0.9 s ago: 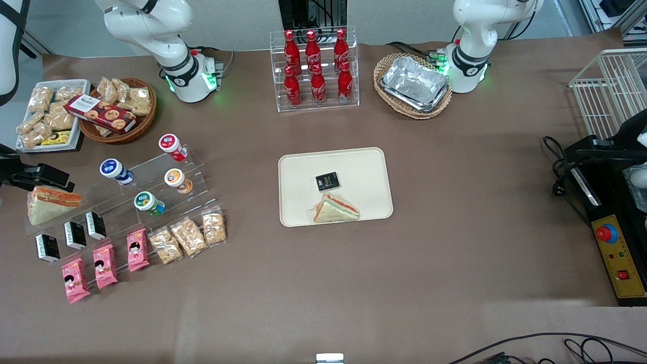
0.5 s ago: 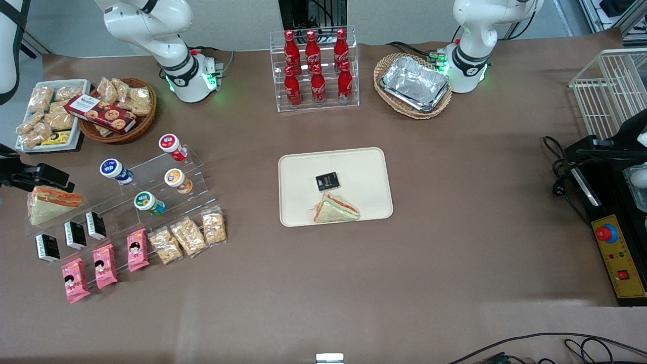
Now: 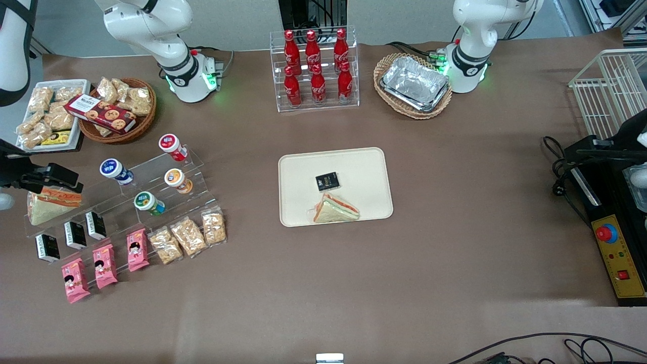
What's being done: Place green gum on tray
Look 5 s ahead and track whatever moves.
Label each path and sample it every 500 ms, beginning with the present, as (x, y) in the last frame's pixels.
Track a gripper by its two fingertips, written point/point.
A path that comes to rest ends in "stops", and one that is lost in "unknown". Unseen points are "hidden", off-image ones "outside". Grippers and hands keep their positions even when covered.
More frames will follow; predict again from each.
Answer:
green gum bottle: (150, 203) (150, 203) (150, 203) (150, 203) (150, 203) (150, 203) (131, 198) (110, 179) (147, 169) (226, 168) (292, 166)
gripper: (44, 189)/(81, 189) (49, 181)/(85, 179) (99, 192)/(130, 190) (119, 196)/(148, 194) (130, 202)/(158, 199) (138, 204)/(156, 203) (128, 202)/(146, 201) (74, 171)/(98, 167) (156, 155)/(179, 153) (266, 157)/(286, 157) (283, 162)/(300, 163)

